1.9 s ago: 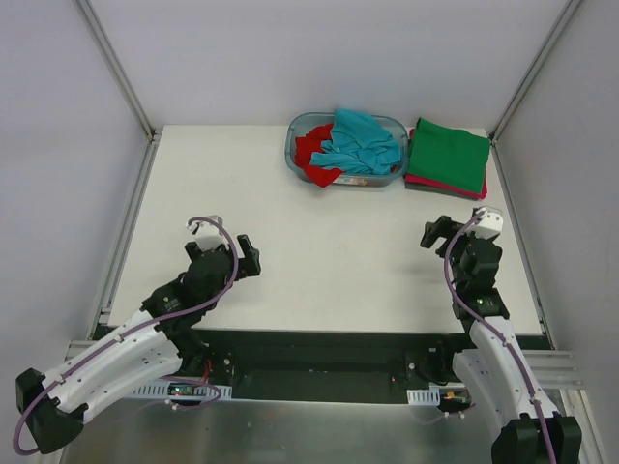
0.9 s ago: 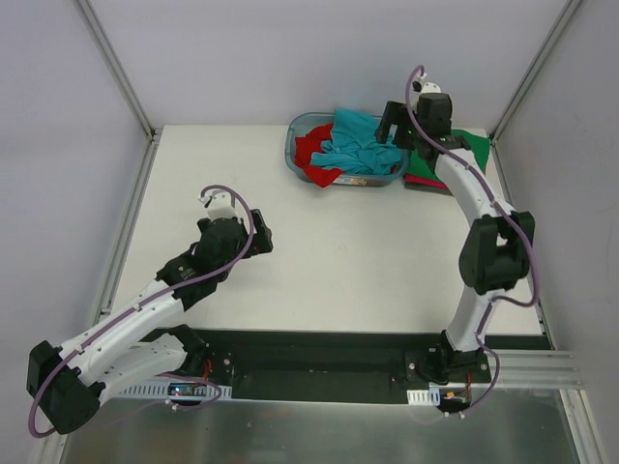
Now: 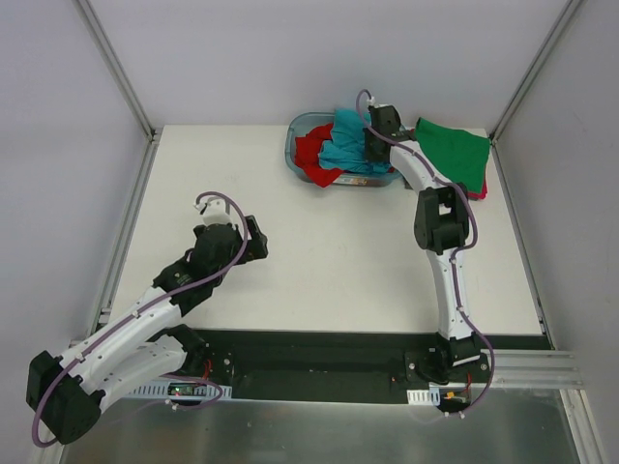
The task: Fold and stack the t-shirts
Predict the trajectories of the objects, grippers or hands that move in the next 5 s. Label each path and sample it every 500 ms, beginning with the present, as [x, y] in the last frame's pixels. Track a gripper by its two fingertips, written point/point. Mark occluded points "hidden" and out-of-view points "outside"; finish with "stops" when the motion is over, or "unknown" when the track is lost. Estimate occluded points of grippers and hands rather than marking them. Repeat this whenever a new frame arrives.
teal t-shirt: [359, 147] [354, 118] [322, 155] [332, 238] [337, 259] [337, 259] [337, 259] [337, 259] [335, 257] [321, 250] [315, 231]
robot's left gripper: [231, 242]/[265, 237] [229, 244]/[262, 239] [226, 250]/[256, 245] [225, 270]/[254, 261] [238, 274]/[268, 267] [270, 256]/[291, 252] [292, 253]/[296, 253] [292, 247]/[293, 247] [288, 239]/[289, 238] [257, 213]/[258, 212] [170, 152]/[171, 152]
robot's right gripper: [370, 157]/[371, 157] [355, 93]/[356, 93] [351, 60]/[352, 60] [390, 229]/[424, 227] [368, 269]/[399, 262] [364, 306]/[391, 300] [363, 311]/[390, 305] [359, 314]/[384, 308] [361, 322]/[377, 315] [392, 281]/[392, 281] [455, 211]/[455, 211]

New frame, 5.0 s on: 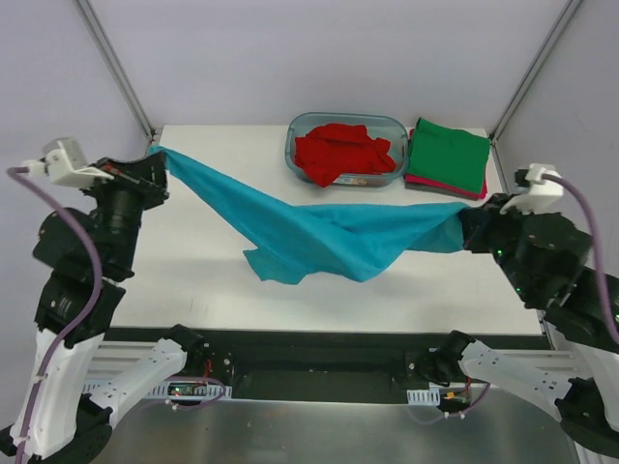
teal t-shirt: [315, 230] [328, 220] [315, 210] [323, 246] [327, 244] [324, 242] [323, 242] [320, 242] stops
robot's left gripper: [161, 150]/[162, 150] [169, 131]/[171, 130] [155, 178]/[157, 178] [208, 203]/[210, 202] [217, 220]/[248, 207] [266, 308]/[289, 304] [287, 285]/[288, 285] [257, 257]/[258, 256] [261, 242]/[262, 242] [270, 229]/[285, 226] [269, 236]/[281, 234]
robot's right gripper: [461, 208]/[461, 208] [467, 184]/[467, 184] [463, 214]/[463, 214] [423, 227]/[424, 227] [410, 229]/[445, 231] [418, 261]/[449, 273] [408, 267]/[437, 280] [405, 275]/[434, 286] [400, 280]/[431, 289] stops

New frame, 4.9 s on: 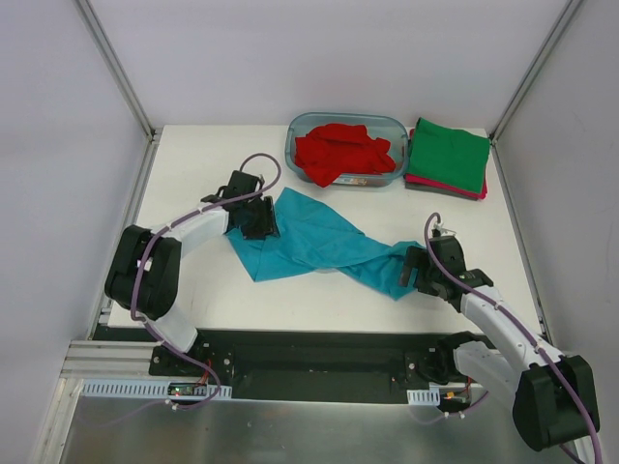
teal t-shirt: [317, 243] [317, 243] [317, 243] [306, 257] [300, 265] [300, 265] [300, 265] [300, 265] [311, 259] [319, 252] [317, 251]
robot's left gripper: [267, 237]/[280, 234] [272, 239]/[277, 238] [270, 241]/[270, 241] [253, 274]/[254, 274] [244, 287]/[256, 282] [247, 299]/[255, 296] [259, 300]/[259, 300] [256, 295]/[256, 295] [256, 271]/[256, 270] [281, 236]/[281, 236] [287, 247]/[297, 242]
robot's right gripper: [401, 279]/[432, 287] [401, 278]/[431, 286] [401, 278]/[432, 285] [405, 276]/[435, 286] [381, 248]/[409, 259] [373, 248]/[398, 256] [374, 244]/[399, 252] [381, 247]/[402, 254] [405, 239]/[405, 239] [441, 234]/[441, 234] [442, 250]/[442, 250]

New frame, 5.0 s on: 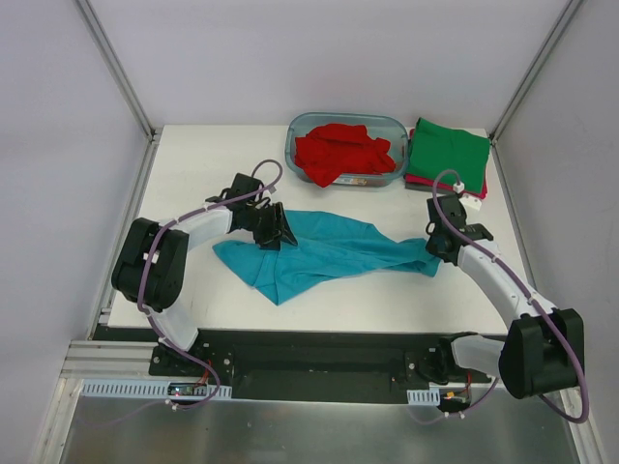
teal t-shirt: [317, 251] [317, 253] [316, 253] [315, 254] [315, 254] [315, 254] [315, 254] [320, 237] [336, 240] [342, 245] [344, 248]
robot's left gripper: [287, 247]/[297, 242] [286, 252]/[296, 250] [283, 257]/[294, 257] [280, 261]/[289, 261] [278, 265]/[286, 265] [283, 258]/[289, 258] [286, 257]/[287, 257] [250, 201]/[250, 202] [179, 169]/[180, 170] [212, 107]/[213, 107] [190, 119]/[191, 119]
robot's right gripper: [442, 250]/[442, 250] [438, 250]/[439, 250] [435, 249]/[436, 249] [435, 248]/[436, 249] [435, 247]/[435, 247] [434, 248]/[435, 248] [435, 249]/[435, 249] [448, 220]/[448, 220] [506, 177]/[506, 177] [473, 129]/[473, 129] [476, 150]/[476, 150]

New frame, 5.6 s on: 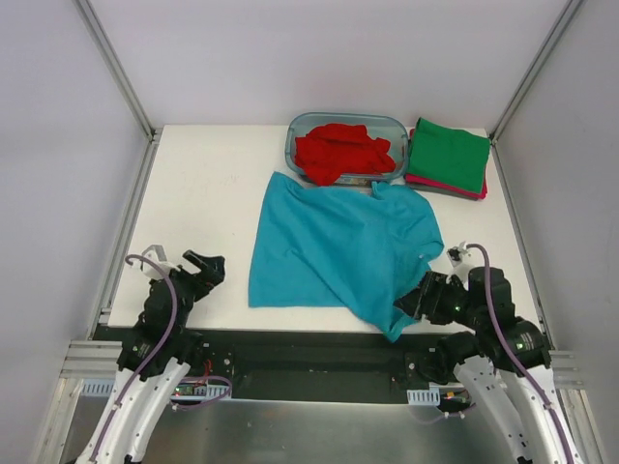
teal t-shirt: [346, 251] [350, 262] [350, 264] [323, 269] [318, 270] [318, 269] [325, 257] stops
robot's left gripper: [197, 273]/[220, 258] [237, 257]/[264, 241] [258, 277]/[284, 263] [200, 284]/[227, 263] [225, 246]/[252, 230] [234, 247]/[261, 234] [239, 235]/[265, 221] [232, 237]/[259, 222] [209, 306]/[229, 287] [212, 309]/[220, 301] [215, 300]/[216, 300]
robot's right gripper: [394, 302]/[414, 305] [402, 271]/[434, 280] [400, 255]/[430, 265] [397, 254]/[426, 264] [379, 215]/[407, 219] [378, 249]/[405, 254] [385, 223]/[411, 231] [393, 221]/[421, 227] [400, 250]/[430, 257] [401, 251]/[431, 259] [384, 274]/[416, 274]

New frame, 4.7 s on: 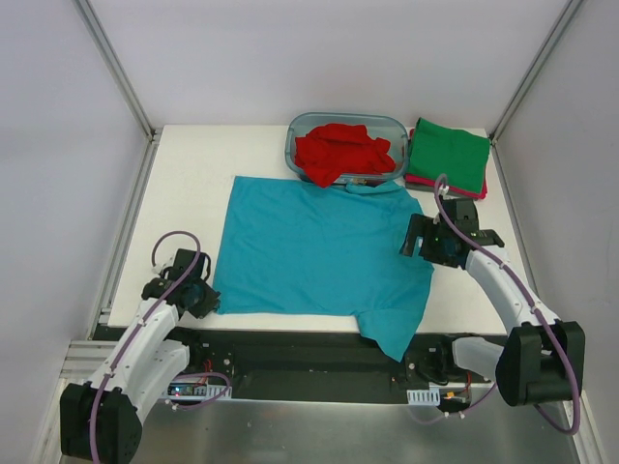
teal t-shirt: [327, 255] [327, 255] [327, 255] [327, 255] [327, 253] [327, 252] [327, 249] [326, 241] [326, 234] stops
robot's left gripper: [216, 306]/[217, 305] [216, 297]/[217, 296] [217, 295]/[217, 294] [217, 297]/[218, 296] [206, 310]/[222, 293] [214, 312]/[220, 304] [217, 302]/[218, 301] [221, 272]/[222, 271] [222, 252]/[223, 251] [215, 250]/[230, 237] [211, 243]/[236, 220]
robot's right gripper: [401, 252]/[431, 259] [373, 304]/[403, 297] [377, 351]/[396, 341] [388, 339]/[392, 337] [389, 323]/[389, 323] [395, 316]/[395, 316] [398, 305]/[398, 305] [397, 276]/[397, 276] [395, 243]/[395, 243] [392, 218]/[392, 217] [384, 222]/[403, 199]

